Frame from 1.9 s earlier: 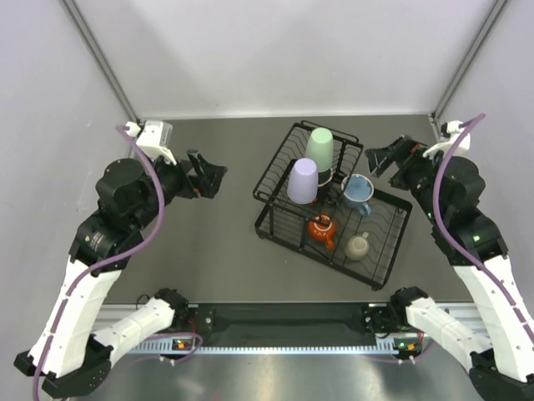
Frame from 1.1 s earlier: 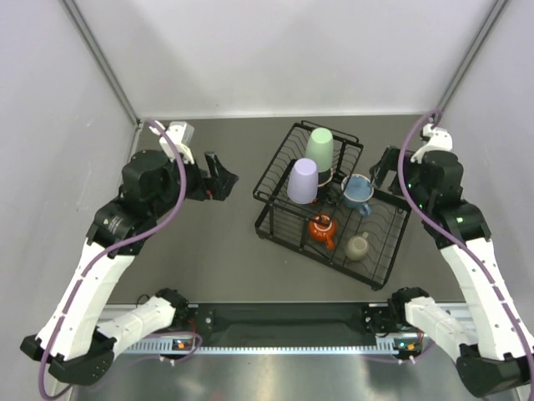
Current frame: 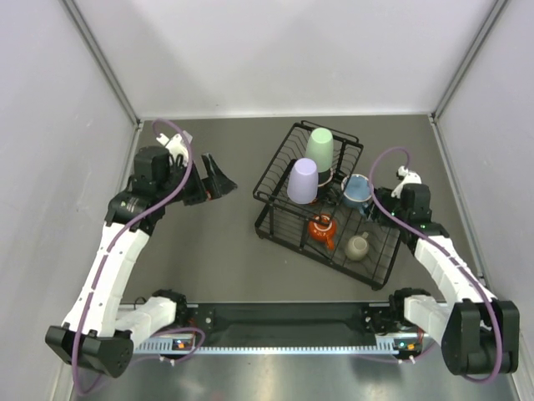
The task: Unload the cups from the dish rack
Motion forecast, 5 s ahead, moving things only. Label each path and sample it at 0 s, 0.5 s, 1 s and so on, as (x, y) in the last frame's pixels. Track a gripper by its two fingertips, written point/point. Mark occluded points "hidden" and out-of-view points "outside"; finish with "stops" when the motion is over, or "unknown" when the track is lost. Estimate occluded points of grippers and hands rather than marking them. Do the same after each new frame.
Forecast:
blue mug: (357, 192) (356, 192) (356, 192) (359, 193) (362, 196) (363, 197) (369, 188) (378, 173) (389, 149) (386, 117) (339, 100)
robot's left gripper: (213, 192)/(236, 186) (213, 192)/(236, 185) (213, 192)/(235, 185) (212, 186)/(235, 179) (210, 185)/(233, 179) (210, 185)/(232, 179) (210, 182)/(231, 175) (213, 176)/(233, 169) (224, 154)/(234, 145) (233, 125)/(229, 114) (267, 117)/(262, 104)
robot's right gripper: (366, 211)/(380, 214) (363, 210)/(376, 211) (361, 208)/(370, 208) (361, 210)/(365, 210) (365, 208)/(368, 208) (366, 207)/(370, 208) (376, 195)/(379, 196) (386, 183)/(388, 184) (402, 161)/(404, 162) (401, 131)/(402, 133) (355, 114)/(355, 116)

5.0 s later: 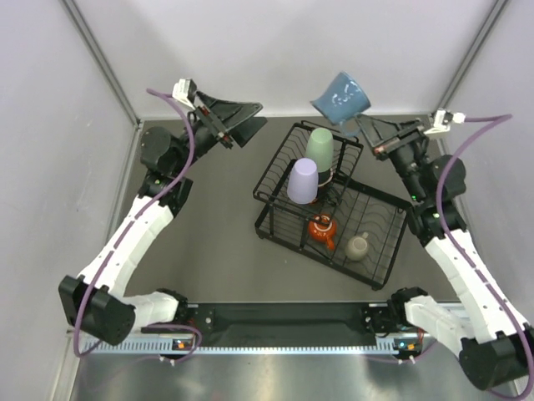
blue mug: (341, 100) (311, 98) (303, 97) (303, 96) (298, 98) (286, 102) (271, 107) (202, 138) (183, 169) (186, 174) (188, 175)
robot's left gripper: (265, 117)/(260, 104) (281, 118)/(275, 105) (288, 118)/(283, 105) (287, 116)/(282, 106) (290, 116)/(285, 106) (290, 110)/(290, 110) (269, 105)/(270, 104) (196, 110)/(197, 110) (189, 163)/(190, 163) (194, 168)/(194, 167) (189, 162)/(194, 159)
robot's right gripper: (359, 115)/(359, 116) (323, 113)/(323, 114) (320, 112)/(320, 113) (321, 111)/(321, 113) (317, 113)/(317, 114) (306, 130)/(305, 131) (328, 139)/(332, 140) (341, 156)/(361, 152) (356, 161)/(384, 158) (350, 161)/(380, 157) (349, 161)/(379, 158)

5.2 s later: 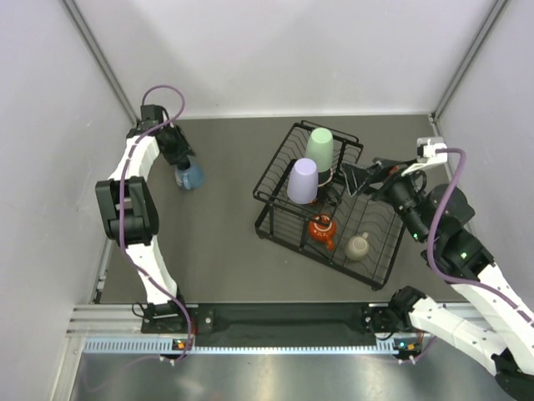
lavender plastic cup: (303, 181) (303, 181) (303, 181) (303, 181) (303, 181) (302, 181) (295, 162) (270, 136) (246, 128) (236, 136) (212, 144)
robot's left gripper: (186, 160)/(194, 155) (173, 141)/(195, 127) (203, 161)/(221, 149) (208, 164)/(224, 154) (214, 166)/(228, 157) (215, 166)/(228, 156) (221, 156)/(228, 146) (225, 142)/(217, 133) (223, 138)/(212, 132) (223, 137)/(219, 135) (226, 139)/(226, 139)
robot's right gripper: (343, 162)/(373, 158) (330, 161)/(362, 156) (299, 174)/(325, 161) (292, 178)/(317, 165) (291, 175)/(313, 163) (292, 174)/(310, 165) (289, 152)/(307, 145) (283, 111)/(296, 109) (254, 115)/(259, 114) (245, 125)/(247, 125) (251, 141)/(263, 140)

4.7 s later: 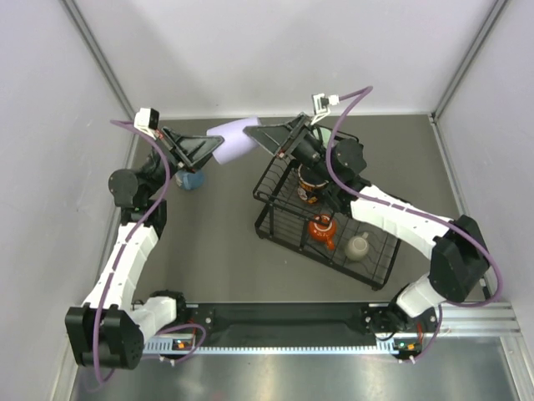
lavender plastic cup: (233, 140) (202, 146) (174, 171) (152, 202) stops
robot's left gripper: (223, 137)/(223, 137) (210, 132)/(210, 132) (162, 172)/(162, 172) (162, 197)/(162, 197) (162, 196)/(165, 195) (158, 188)/(169, 182) (167, 156)/(186, 140) (210, 165)/(222, 155) (210, 161)/(221, 152) (209, 161)/(221, 153) (211, 153)/(217, 143)
robot's right gripper: (245, 129)/(247, 129) (272, 142)/(287, 135) (332, 150)/(356, 141) (333, 157)/(359, 148) (328, 161)/(355, 152) (322, 162)/(350, 153) (305, 149)/(337, 138) (304, 138)/(334, 126) (303, 143)/(332, 131) (307, 146)/(326, 137) (311, 138)/(330, 131)

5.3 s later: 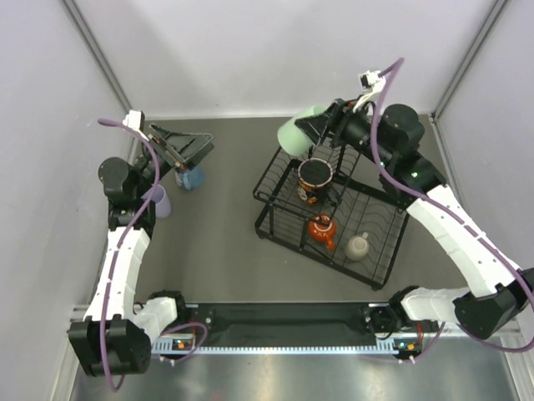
light green plastic cup: (301, 131) (257, 134) (241, 143) (230, 150) (187, 144) (147, 177) (146, 185) (151, 195) stops
robot's left gripper: (212, 143)/(211, 134) (217, 143)/(208, 134) (226, 147)/(219, 140) (226, 149)/(226, 149) (182, 138)/(182, 138) (154, 173)/(154, 173) (157, 182)/(157, 182) (160, 190)/(165, 187) (152, 174)/(172, 165) (174, 162)/(197, 150) (198, 175)/(216, 167)
robot's right gripper: (299, 120)/(315, 116) (260, 122)/(267, 123) (239, 135)/(244, 136) (241, 149)/(253, 148) (309, 158)/(326, 140) (316, 172)/(339, 155) (320, 172)/(344, 154) (324, 174)/(349, 156) (318, 175)/(344, 161) (329, 185)/(358, 177) (362, 189)/(391, 199)

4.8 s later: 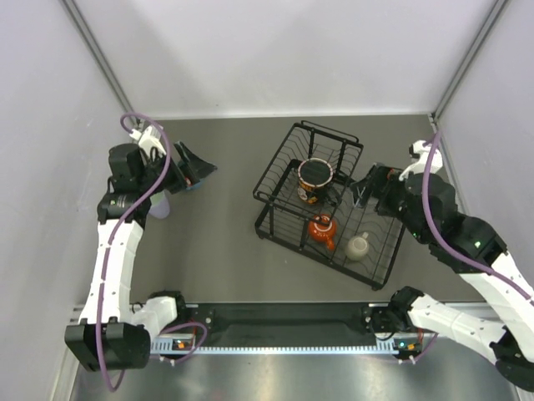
small beige mug: (357, 247) (357, 247) (357, 247) (357, 247) (357, 247) (357, 247) (360, 247) (361, 234) (364, 220) (375, 202) (381, 186)
robot's left gripper: (198, 176)/(216, 167) (198, 175)/(216, 167) (199, 176)/(218, 168) (200, 176)/(219, 168) (201, 179)/(219, 171) (201, 180)/(220, 172) (204, 180)/(221, 171) (206, 176)/(222, 167) (210, 163)/(224, 157) (225, 151)/(235, 151) (246, 145)/(251, 145)
robot's right gripper: (352, 185)/(384, 190) (389, 203)/(401, 214) (371, 230)/(376, 235) (367, 227)/(374, 234) (363, 229)/(370, 236) (365, 233)/(366, 234) (367, 231)/(369, 232) (366, 221)/(367, 222) (373, 204)/(375, 206) (392, 181)/(393, 183) (398, 167)/(400, 169)

